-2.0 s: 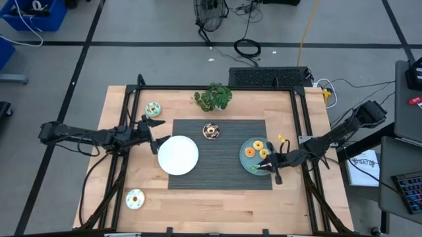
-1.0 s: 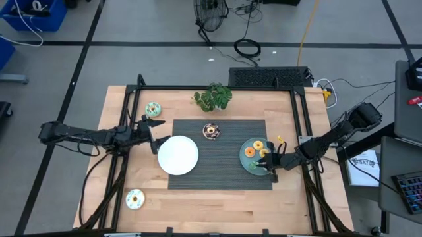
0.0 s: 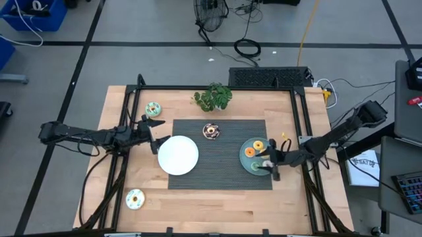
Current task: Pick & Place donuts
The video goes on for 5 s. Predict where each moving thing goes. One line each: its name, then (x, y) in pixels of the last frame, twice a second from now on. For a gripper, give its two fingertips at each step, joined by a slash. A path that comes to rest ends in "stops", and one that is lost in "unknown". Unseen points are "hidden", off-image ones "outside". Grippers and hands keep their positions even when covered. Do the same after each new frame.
robot's left gripper: (167, 122)/(172, 136) (167, 122)/(172, 136) (167, 122)/(172, 136) (167, 122)/(172, 136) (167, 122)/(172, 136) (167, 120)/(172, 135) (169, 124)/(172, 139) (168, 122)/(171, 136) (172, 125)/(175, 137) (200, 127)/(204, 143) (203, 125)/(209, 139)
robot's right gripper: (256, 166)/(255, 156) (260, 162)/(259, 152) (268, 163)/(265, 153) (269, 156)/(268, 145) (271, 165)/(267, 155) (269, 160)/(266, 149) stops

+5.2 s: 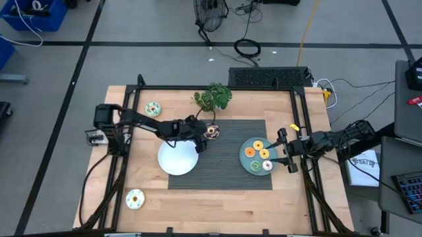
chocolate donut with white drizzle: (211, 131) (212, 131) (213, 132) (216, 131) (219, 125) (217, 123) (204, 134) (191, 145) (184, 148) (182, 146) (182, 144)
robot's left gripper: (204, 127)/(210, 140) (205, 124)/(210, 138) (207, 129)/(210, 138) (211, 128)/(214, 135) (213, 123)/(216, 131) (211, 120)/(214, 129) (192, 120)/(195, 129) (183, 143)/(185, 152) (177, 142)/(181, 150) stops

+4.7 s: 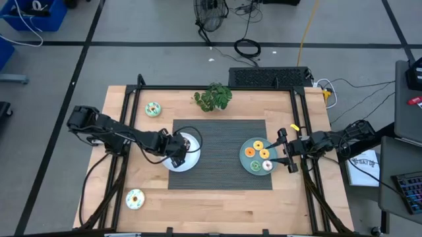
robot's left gripper: (176, 143)/(181, 151) (175, 141)/(181, 149) (176, 137)/(184, 149) (174, 131)/(183, 142) (151, 115)/(164, 118) (148, 107)/(162, 108) (147, 110)/(161, 111) (145, 111)/(158, 112) stops

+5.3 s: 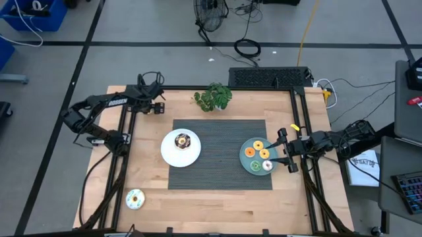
mint frosted donut: (151, 107) (150, 105) (150, 107) (150, 107) (150, 107) (165, 107) (191, 128) (191, 139) (190, 150) stops
robot's left gripper: (141, 110)/(154, 111) (141, 110)/(154, 109) (142, 111)/(155, 111) (144, 112)/(155, 112) (146, 112)/(153, 113) (164, 109)/(169, 111) (192, 137)/(193, 142) (188, 155)/(189, 161) (187, 155)/(189, 161) (187, 149)/(190, 153) (186, 149)/(191, 155)

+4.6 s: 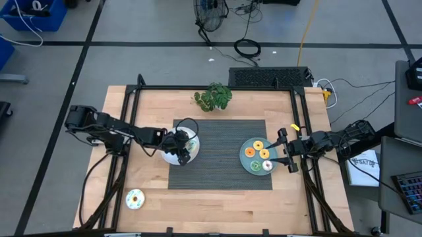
mint frosted donut: (189, 147) (189, 147) (190, 149) (192, 150) (193, 152) stops
robot's left gripper: (187, 149)/(190, 153) (186, 148)/(192, 155) (187, 147)/(194, 157) (187, 150)/(194, 160) (188, 149)/(194, 159) (188, 148)/(194, 158) (190, 148)/(195, 159) (192, 151)/(192, 164) (178, 169)/(181, 184) (141, 184)/(156, 192) (145, 199)/(160, 208)

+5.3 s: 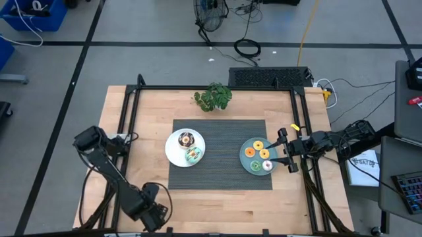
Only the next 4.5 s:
robot's left gripper: (139, 204)/(154, 211) (129, 202)/(145, 208) (122, 200)/(139, 204) (128, 200)/(144, 206) (132, 201)/(147, 206) (140, 200)/(146, 203) (150, 193)/(154, 196) (156, 179)/(160, 182) (168, 160)/(172, 163) (182, 151)/(186, 154)

